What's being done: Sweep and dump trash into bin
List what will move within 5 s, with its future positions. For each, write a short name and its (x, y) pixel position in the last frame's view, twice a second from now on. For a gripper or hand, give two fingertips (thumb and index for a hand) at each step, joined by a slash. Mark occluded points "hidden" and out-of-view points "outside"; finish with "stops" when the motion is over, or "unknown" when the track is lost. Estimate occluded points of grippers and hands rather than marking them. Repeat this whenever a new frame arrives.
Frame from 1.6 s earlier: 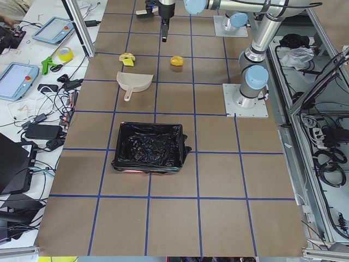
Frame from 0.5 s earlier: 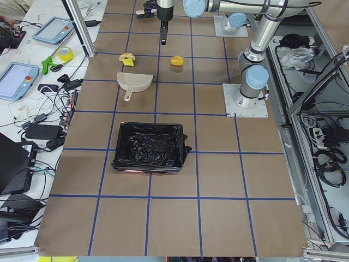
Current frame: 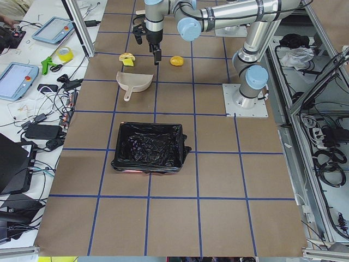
hand brush with black bristles: (150, 12) (150, 12) (150, 11) (150, 11) (149, 10) (149, 10) (146, 16) (142, 24) (141, 29) (139, 34) (139, 40)
robot's left gripper: (157, 64)/(152, 53) (150, 73)/(139, 63) (147, 80)/(134, 72) (138, 87)/(126, 81) (133, 94)/(120, 88) (132, 97)/(120, 91) (132, 97)/(121, 93) (130, 97)/(125, 96) (129, 95)/(124, 93) (129, 93)/(123, 92) (129, 96)/(124, 95)
robot's right gripper: outside (160, 9)/(157, 4) (164, 12)/(161, 8) (164, 10)/(162, 8) (164, 7)/(163, 5) (163, 8)/(162, 6) (161, 14)/(160, 11) (157, 23)/(157, 21) (151, 31)/(151, 29) (150, 36)/(150, 33) (150, 40)/(151, 37)

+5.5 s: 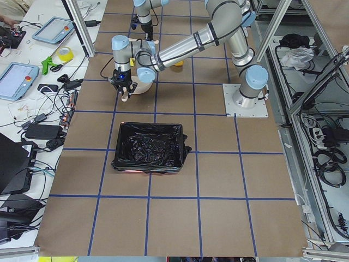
beige dustpan: (136, 84) (136, 84) (136, 84) (136, 85) (136, 85) (136, 85) (136, 85) (136, 85) (137, 84) (141, 83) (145, 82)
hand brush with black bristles: (139, 45) (138, 48) (137, 52) (136, 55) (139, 63) (142, 70) (144, 72) (145, 73) (149, 68) (158, 54) (168, 41)
yellow sponge piece: (128, 62) (129, 64) (129, 66) (130, 68) hidden hidden hidden hidden (135, 83) (138, 83) (141, 82)
robot's left gripper: (129, 98)/(124, 97) (129, 98)/(123, 97) (128, 98)/(123, 97) (128, 98)/(123, 97) (128, 98)/(123, 97) (128, 98)/(123, 97) (128, 98)/(123, 97) (128, 98)/(123, 97) (129, 98)/(123, 97) (130, 97)/(124, 96) (137, 95)/(132, 94)
robot's right gripper: (151, 45)/(152, 43) (150, 53)/(151, 50) (150, 58)/(151, 56) (152, 62)/(152, 60) (154, 67)/(154, 64) (157, 71)/(157, 68) (158, 76)/(159, 73) (158, 77)/(159, 75) (157, 70)/(158, 68) (165, 53)/(165, 51) (182, 41)/(182, 38)

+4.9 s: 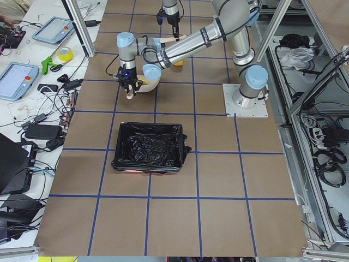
beige dustpan: (144, 82) (152, 82) (161, 81) (169, 80) (166, 81) (163, 83) stops
hand brush with black bristles: (167, 41) (174, 42) (181, 42) (188, 43) (189, 46) (190, 49) (188, 51) (186, 54) (182, 59) (180, 65) (179, 70)
yellow sponge piece: (140, 82) (148, 82) (157, 81) (165, 81) (162, 82) (159, 83) stops
orange potato-like lump: (177, 61) (177, 61) (177, 61) (177, 61) (177, 61) (177, 61) (177, 61) (177, 61) (174, 65) (171, 69) (169, 74)
robot's left gripper: (136, 95)/(131, 94) (149, 93)/(143, 92) (160, 92)/(154, 91) (167, 92)/(162, 91) (166, 94)/(161, 94) (164, 95)/(158, 95) stops
robot's right gripper: (180, 41)/(180, 39) (193, 39)/(193, 36) (197, 40)/(197, 38) (200, 43)/(200, 41) (202, 47)/(202, 44) (204, 52)/(205, 49) (203, 55)/(204, 53) (201, 59)/(202, 56) (198, 63)/(198, 60) (193, 68)/(194, 66) (188, 74)/(189, 71)

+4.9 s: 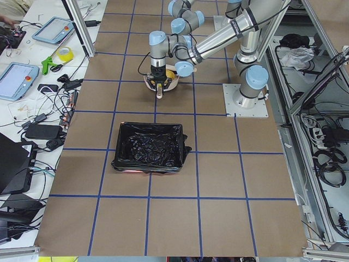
beige dustpan: (161, 83) (160, 83) (160, 82) (159, 82) (158, 81) (155, 75) (151, 70) (147, 66) (146, 69) (150, 82) (155, 101)
hand brush with black bristles: (179, 70) (178, 71) (177, 70) (175, 66) (173, 61) (168, 45) (164, 35) (160, 27) (154, 17) (151, 10) (151, 9)
yellow sponge piece: (158, 83) (157, 83) (156, 82) (155, 82) (154, 81) hidden hidden (136, 62) (137, 66) (137, 70) hidden
orange potato-like lump: (169, 74) (168, 76) (168, 76) (168, 76) (168, 75) (166, 68) (162, 64) (158, 62) (158, 66) (161, 79) (164, 96)
robot's left gripper: (162, 95)/(157, 95) (162, 94)/(156, 94) (161, 93)/(155, 93) (160, 93)/(155, 92) (160, 92)/(154, 92) (157, 88)/(151, 87) (153, 81)/(147, 81) (149, 83)/(143, 83) (149, 92)/(143, 92) (148, 105)/(142, 104) (148, 123)/(141, 122)
robot's right gripper: (188, 73)/(189, 70) (186, 75)/(187, 72) (184, 77)/(185, 74) (185, 73)/(185, 70) (183, 65)/(184, 63) (180, 50)/(180, 47) (176, 37)/(176, 34) (174, 29)/(174, 26) (167, 15)/(167, 12) (161, 5)/(161, 3) (163, 7)/(163, 5)

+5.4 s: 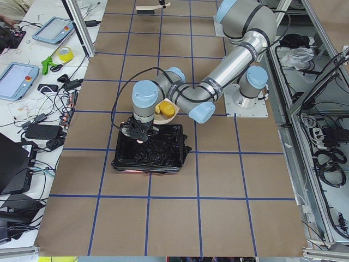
beige dustpan: (159, 114) (157, 126) (156, 137) (152, 147) (147, 154) (141, 156) (134, 154) (127, 152) (119, 147) (111, 141) (113, 133)
yellow sponge piece: hidden hidden (146, 140) (144, 142) (140, 148) (138, 149) (136, 147) (133, 145) (131, 148) (128, 152) (130, 152)
pale curved bread piece: (157, 109) (155, 120) (153, 132) (150, 140) (147, 146) (147, 148) (150, 148) (152, 148) stops
orange potato-like lump: (167, 109) (165, 122) (164, 135) (165, 143) (169, 147) (168, 147) (165, 144) (161, 140) stops
robot's left gripper: (147, 135)/(140, 133) (142, 148)/(136, 145) (135, 160)/(129, 156) (128, 165)/(123, 160) (120, 167)/(115, 162) (113, 163)/(108, 157) (103, 148)/(99, 141) (97, 140)/(95, 134) (88, 126)/(86, 121) (81, 115)/(81, 111) (84, 101)/(84, 98)
robot's right gripper: (164, 9)/(164, 7) (165, 10)/(165, 8) (165, 10)/(165, 8) (162, 9)/(162, 3) (161, 7)/outside outside outside outside outside stops

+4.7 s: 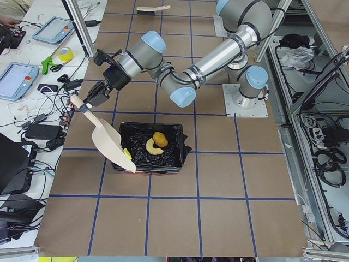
beige dustpan: (108, 139) (116, 131) (124, 122) (131, 113) (147, 93) (148, 84) (146, 79) (143, 79) (140, 79) (137, 80) (134, 81)
yellow sponge piece: (127, 154) (132, 151) (137, 148) (142, 145) stops
person's hand: (19, 22)/(15, 27) (16, 21)/(14, 25) (14, 21)/(13, 24) (11, 20)/(11, 23) (9, 17)/(10, 21) (10, 17)/(12, 20) (11, 17)/(13, 21) (10, 20)/(11, 24) (11, 21)/(11, 25) (12, 20)/(12, 24) (13, 19)/(13, 23)
robot's left gripper: (81, 112)/(81, 108) (85, 98)/(85, 96) (94, 105)/(92, 102) (106, 101)/(103, 97) (124, 90)/(120, 86) (131, 89)/(126, 86) (132, 85)/(127, 83) (132, 87)/(126, 85) (128, 92)/(123, 91) (127, 94)/(121, 93) (127, 94)/(122, 93)

